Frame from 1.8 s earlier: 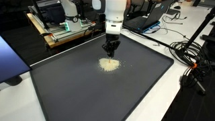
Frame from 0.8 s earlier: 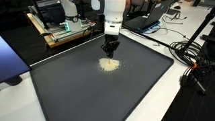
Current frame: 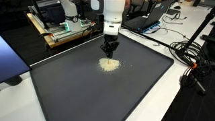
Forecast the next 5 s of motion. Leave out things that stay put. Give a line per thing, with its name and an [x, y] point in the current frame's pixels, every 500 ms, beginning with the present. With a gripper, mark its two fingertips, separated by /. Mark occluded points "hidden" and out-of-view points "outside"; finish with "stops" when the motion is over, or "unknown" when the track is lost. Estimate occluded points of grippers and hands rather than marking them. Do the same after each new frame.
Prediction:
thin wooden stick: [109, 60] [109, 59] [110, 56] [113, 53] [114, 48] [116, 48] [121, 44] [124, 45] [126, 49] [128, 54] [127, 57]
gripper: [108, 57]/[109, 57] [109, 56]/[110, 55] [110, 52]/[111, 51] [114, 49]/[115, 48] [115, 44]/[116, 44] [118, 43]/[119, 43] [122, 39]/[123, 40] [127, 39]/[127, 40] [129, 45]/[129, 46] [132, 50]/[131, 50] [130, 53]/[130, 53]

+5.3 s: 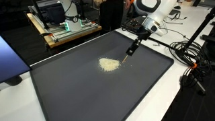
thin wooden stick: [126, 58] [124, 57] [118, 58] [112, 59] [108, 57] [106, 56] [106, 57] [103, 61] [102, 64] [102, 65] [101, 66]
gripper: [128, 55]/[128, 54] [126, 54]/[126, 53] [118, 56]/[119, 55] [110, 56]/[112, 55] [104, 53]/[106, 52] [103, 52]/[105, 52] [103, 54]/[105, 53] [99, 58]/[100, 58] [99, 61]/[100, 61] [100, 62]/[101, 62] [98, 63]/[99, 62]

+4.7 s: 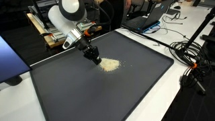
thin wooden stick: [101, 66] [101, 66] [104, 65] [105, 64] [103, 62] [101, 59] [98, 57] [102, 53] [106, 49] [104, 49] [106, 44]
gripper: [99, 63]/[100, 62] [98, 63]/[99, 62] [102, 61]/[103, 61] [101, 61]/[102, 60] [103, 60]/[104, 59] [100, 61]/[100, 60] [96, 54]/[97, 53] [98, 46]/[100, 45] [103, 45]/[105, 44] [100, 47]/[101, 47] [104, 39]/[106, 39]

